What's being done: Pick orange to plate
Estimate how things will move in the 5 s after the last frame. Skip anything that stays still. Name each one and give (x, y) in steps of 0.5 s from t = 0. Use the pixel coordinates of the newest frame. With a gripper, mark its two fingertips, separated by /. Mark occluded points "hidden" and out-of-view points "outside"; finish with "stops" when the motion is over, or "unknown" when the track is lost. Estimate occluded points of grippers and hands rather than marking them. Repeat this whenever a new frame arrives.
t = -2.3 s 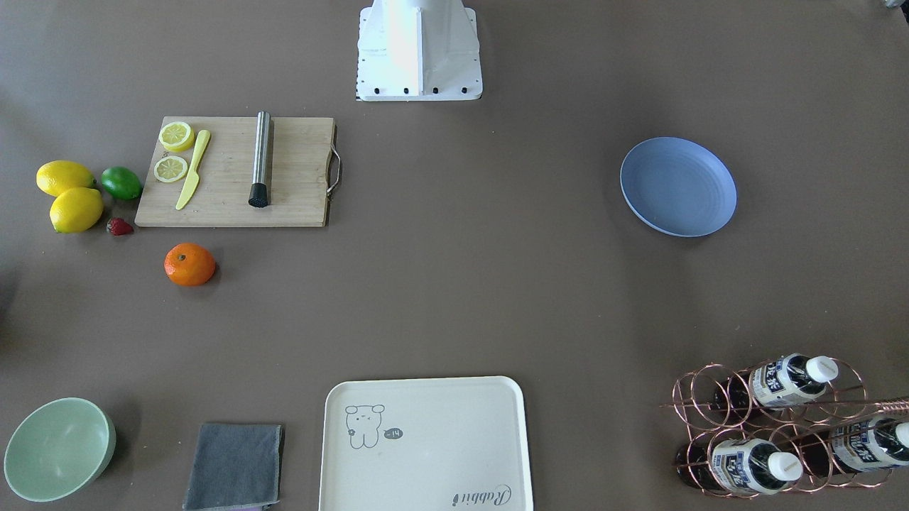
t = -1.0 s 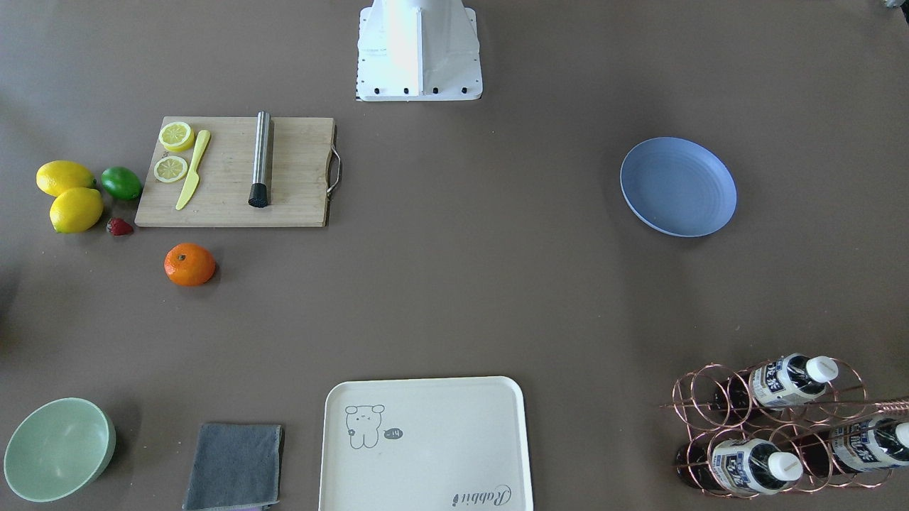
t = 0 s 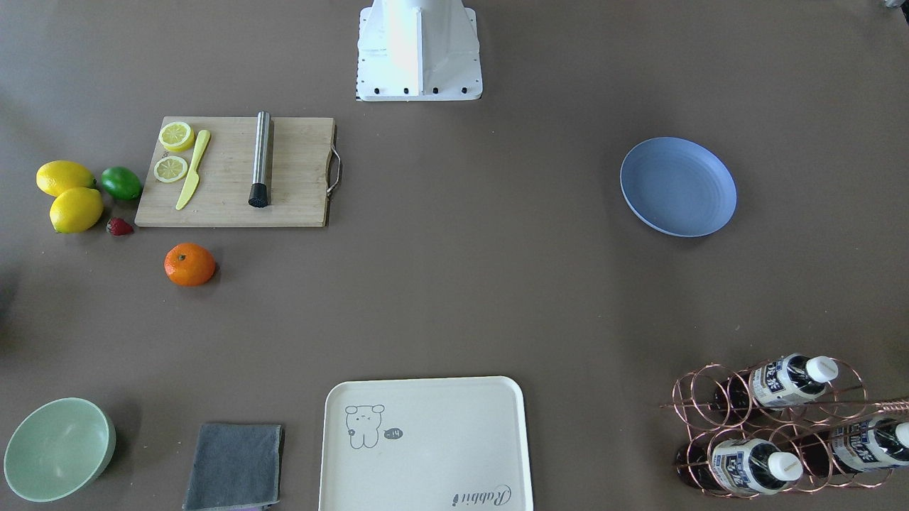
robot's left gripper: outside outside outside outside outside outside outside outside/(884, 205) (855, 227)/(811, 211) (796, 228)/(756, 213) (773, 223)/(734, 208)

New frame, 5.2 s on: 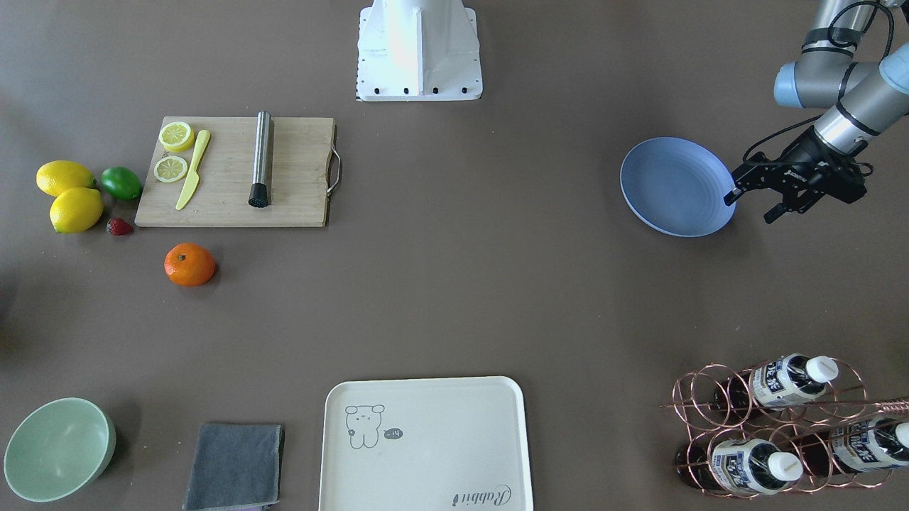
blue plate: (677, 186) (675, 185) (672, 184) (657, 173) (642, 163) (604, 157) (530, 172) (467, 185) (430, 188) (413, 192) (416, 196)
robot's left gripper: (761, 221)/(723, 204) (740, 216)/(705, 198) (727, 214)/(706, 204) (713, 209)/(712, 208) (698, 187)/(696, 187) (664, 173)/(663, 172) (605, 188)/(603, 188) (504, 184)/(502, 184) (470, 187)/(468, 187) stops
robot's right gripper: outside outside outside outside outside outside (68, 270)/(9, 275) (153, 274)/(97, 276) (197, 267)/(142, 269) (207, 265)/(153, 267) (203, 262)/(149, 262)

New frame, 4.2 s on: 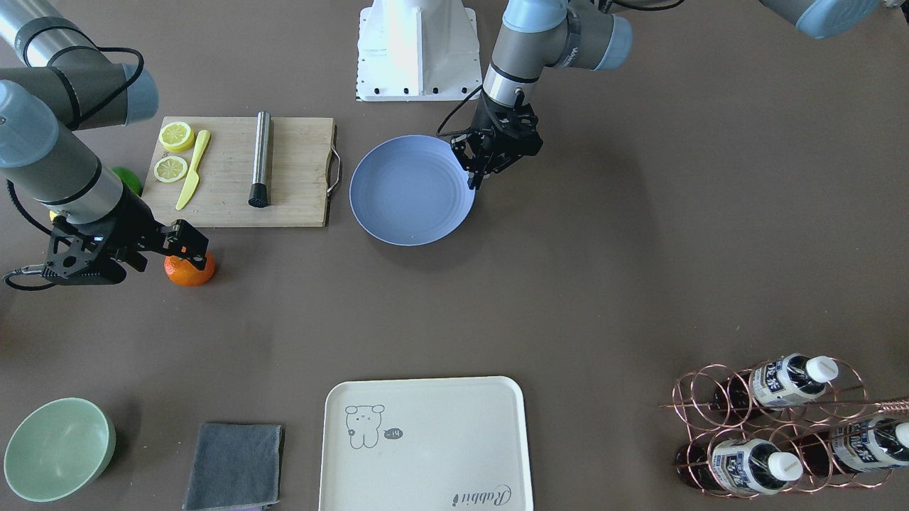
blue plate: (412, 190) (414, 194) (417, 198) (420, 202) stops
orange: (189, 264) (189, 264) (189, 264) (189, 264) (189, 264) (190, 264) (196, 261) (227, 244) (306, 219) (386, 193) (418, 197)
robot's left gripper: (471, 190)/(469, 190) (471, 192)/(469, 192) (474, 197)/(473, 197) (478, 203)/(477, 203) (481, 205)/(479, 205) (492, 209)/(473, 207) (511, 210)/(465, 207) (546, 229)/(496, 223) (640, 249)/(584, 239) (711, 246)/(655, 242) (746, 229)/(693, 227)
robot's right gripper: (203, 265)/(148, 267) (204, 263)/(150, 264) (203, 264)/(150, 264) (204, 265)/(151, 265) (212, 264)/(159, 264) (213, 267)/(161, 268) (217, 268)/(175, 269) (254, 246)/(211, 251) (344, 222)/(302, 229) (409, 193)/(369, 201) (442, 197)/(403, 204)

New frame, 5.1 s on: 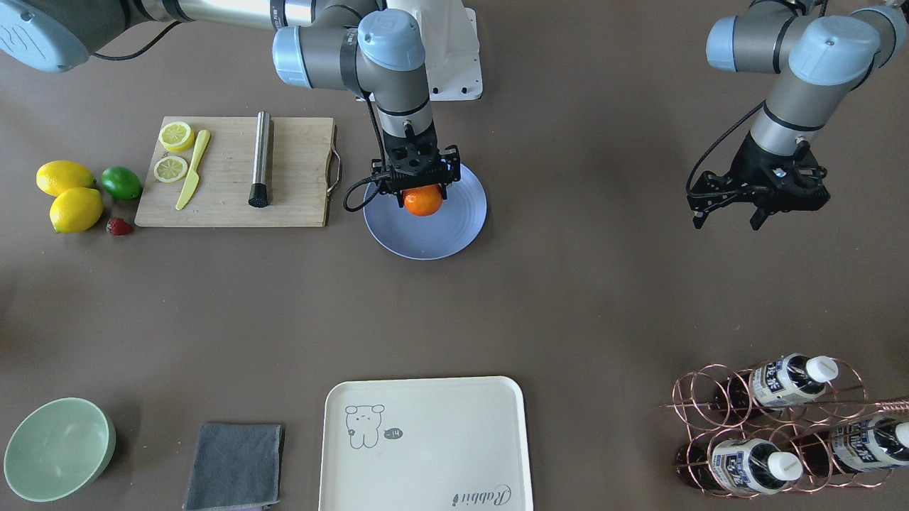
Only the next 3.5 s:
robot's left gripper: (749, 228)/(696, 227) (753, 227)/(700, 226) (755, 227)/(702, 225) (825, 214)/(769, 209) outside/(898, 180) outside outside outside
robot's right gripper: (443, 198)/(404, 205) (439, 211)/(401, 216) (452, 200)/(403, 203) (348, 191)/(290, 191) (126, 221)/(55, 228) outside outside outside

